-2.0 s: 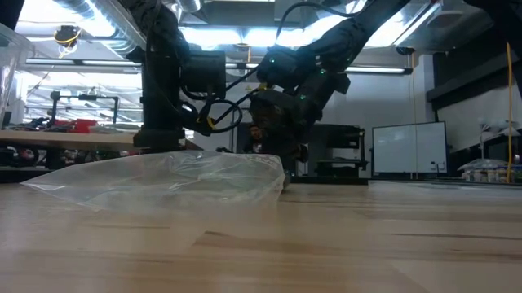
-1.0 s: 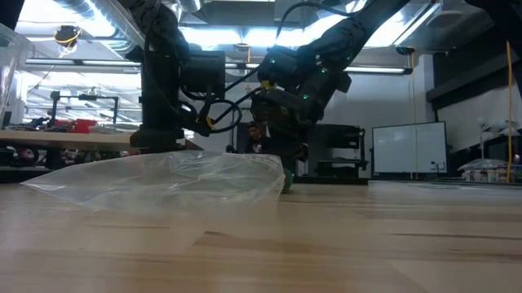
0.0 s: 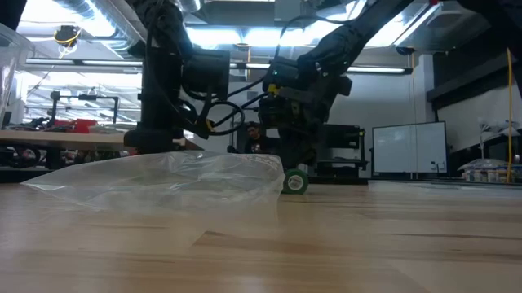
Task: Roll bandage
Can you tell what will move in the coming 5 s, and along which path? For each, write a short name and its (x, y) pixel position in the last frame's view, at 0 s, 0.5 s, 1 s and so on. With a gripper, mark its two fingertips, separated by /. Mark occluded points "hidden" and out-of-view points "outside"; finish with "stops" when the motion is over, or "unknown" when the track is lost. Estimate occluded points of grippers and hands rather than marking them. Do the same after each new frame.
green bandage roll: (286, 181) (290, 181) (290, 181) (290, 181) (290, 181) (288, 181) (278, 181) (265, 181) (254, 181) (250, 181) (246, 181)
robot's left gripper: (151, 186)/(151, 186) (166, 170)/(166, 170) (171, 158)/(171, 158) (145, 155)/(145, 155) (131, 174)/(131, 174) (137, 187)/(137, 187) (117, 185)/(117, 185) (112, 185)/(112, 185) (113, 185)/(113, 185) (112, 185)/(112, 185) (108, 184)/(108, 184)
robot's right gripper: (289, 187)/(289, 187) (287, 172)/(287, 172) (278, 162)/(278, 162) (308, 154)/(308, 154) (336, 179)/(336, 179) (316, 176)/(316, 176) (281, 158)/(281, 158) (290, 164)/(290, 164) (264, 173)/(264, 173) (246, 157)/(246, 157) (268, 172)/(268, 172)

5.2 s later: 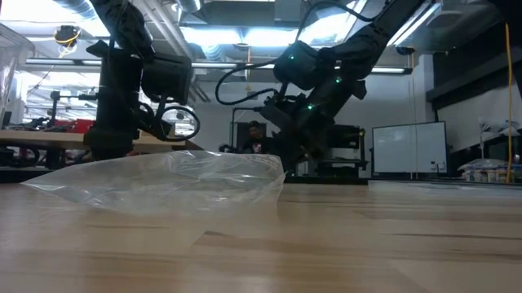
green bandage roll: (245, 181) (244, 181) (244, 181) (243, 181) (247, 181) (252, 181) (268, 181) (298, 181) (310, 180) stops
robot's left gripper: (108, 184)/(108, 184) (109, 184)/(109, 184) (135, 166)/(135, 166) (180, 140)/(180, 140) (197, 170)/(197, 170) (216, 189)/(216, 189) (248, 188)/(248, 188) (295, 183)/(295, 183) (314, 167)/(314, 167) (313, 166)/(313, 166) (300, 175)/(300, 175)
robot's right gripper: (267, 178)/(267, 178) (225, 143)/(225, 143) (231, 128)/(231, 128) (278, 142)/(278, 142) (305, 163)/(305, 163) (312, 166)/(312, 166) (319, 162)/(319, 162) (333, 146)/(333, 146) (347, 137)/(347, 137) (355, 89)/(355, 89) (378, 79)/(378, 79)

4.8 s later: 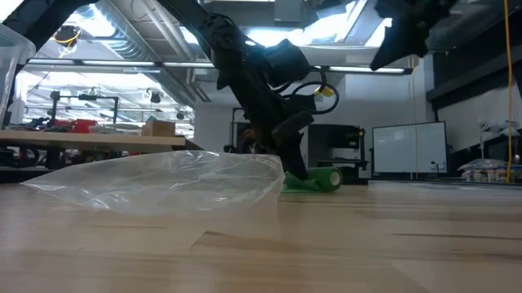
robot's left gripper: (301, 175)/(301, 175) (294, 176)/(294, 176) (242, 181)/(242, 181) (215, 188)/(215, 188) (187, 186)/(187, 186) (163, 183)/(163, 183) (114, 191)/(114, 191) (180, 154)/(180, 154) (175, 146)/(175, 146) (184, 164)/(184, 164) (179, 180)/(179, 180)
robot's right gripper: (372, 72)/(372, 72) (367, 109)/(367, 109) (338, 135)/(338, 136) (306, 153)/(307, 154) (312, 174)/(313, 175) (312, 175)/(314, 176) (313, 176)/(314, 176) (313, 175)/(314, 176) (311, 173)/(312, 174) (305, 165)/(306, 166) (314, 159)/(315, 160)

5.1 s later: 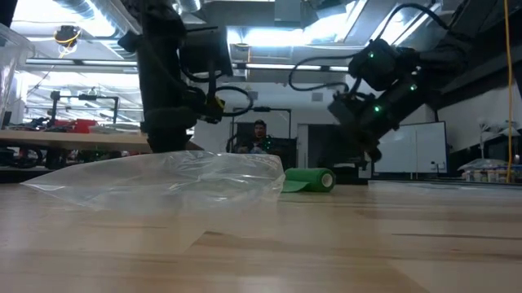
green bandage roll: (302, 181) (302, 181) (302, 181) (299, 181) (300, 181) (298, 181) (287, 181) (269, 181) (266, 181) (254, 181) (241, 181)
robot's left gripper: (176, 183)/(176, 183) (171, 186)/(171, 186) (171, 186)/(171, 186) (171, 186)/(171, 186) (156, 186)/(156, 186) (157, 186)/(157, 186) (156, 186)/(156, 186) (146, 186)/(146, 186) (136, 187)/(136, 187) stops
robot's right gripper: (321, 167)/(321, 167) (327, 179)/(328, 179) (326, 179)/(326, 179) (318, 171)/(318, 171) (299, 153)/(299, 153) (323, 170)/(323, 170) (294, 169)/(294, 169) (290, 166)/(290, 166) (294, 169)/(294, 169) (278, 184)/(278, 184) (242, 144)/(242, 144)

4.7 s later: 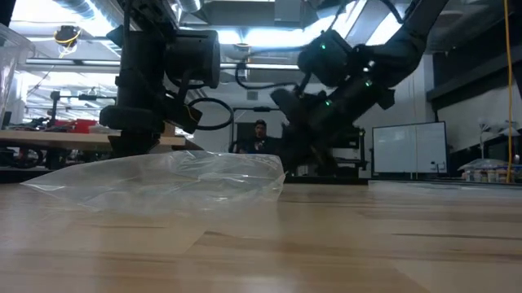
green bandage roll: (246, 181) (238, 181) (229, 181) (220, 181) (210, 181) (198, 181) (176, 181) (167, 181) (162, 181) (157, 181) (153, 181)
robot's left gripper: (133, 188)/(133, 188) (133, 188)/(133, 188) (133, 188)/(133, 188) (133, 188)/(133, 188) (129, 188)/(129, 188) (124, 188)/(124, 188) (131, 173)/(131, 173) (189, 142)/(189, 142) (200, 145)/(200, 145) (169, 164)/(169, 164) (109, 166)/(109, 166)
robot's right gripper: (265, 170)/(265, 170) (259, 160)/(259, 160) (262, 186)/(263, 186) (218, 144)/(218, 144) (246, 169)/(246, 169) (212, 167)/(213, 167) (201, 151)/(201, 151) (208, 152)/(208, 152) (231, 141)/(231, 141) (246, 144)/(247, 144) (251, 147)/(251, 147)

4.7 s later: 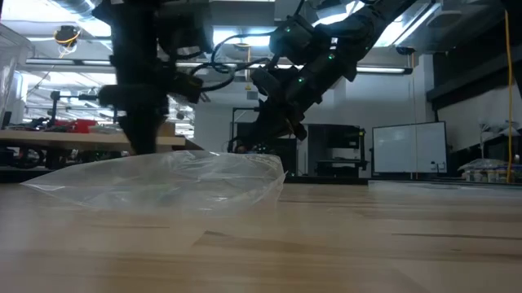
green bandage roll: (155, 181) (152, 181) (149, 181) (143, 181) (135, 181) (129, 181) stops
clear plastic bag: (169, 184) (169, 184) (169, 184) (169, 184) (169, 184) (169, 184) (169, 184) (169, 184) (169, 184) (167, 184) (153, 183)
robot's left gripper: (148, 166)/(148, 166) (109, 162)/(109, 162) (194, 145)/(194, 145) (158, 165)/(158, 165) (70, 158)/(70, 158) (123, 138)/(123, 138) (164, 124)/(162, 124) (159, 131)/(154, 132) stops
robot's right gripper: (248, 145)/(248, 145) (251, 148)/(252, 148) (250, 147)/(250, 147) (251, 147)/(251, 147) (251, 147)/(251, 147) (253, 150)/(253, 150) (251, 148)/(256, 152) (274, 107)/(282, 136) (331, 148)/(344, 172) (292, 155)/(314, 179) (252, 184)/(281, 214)

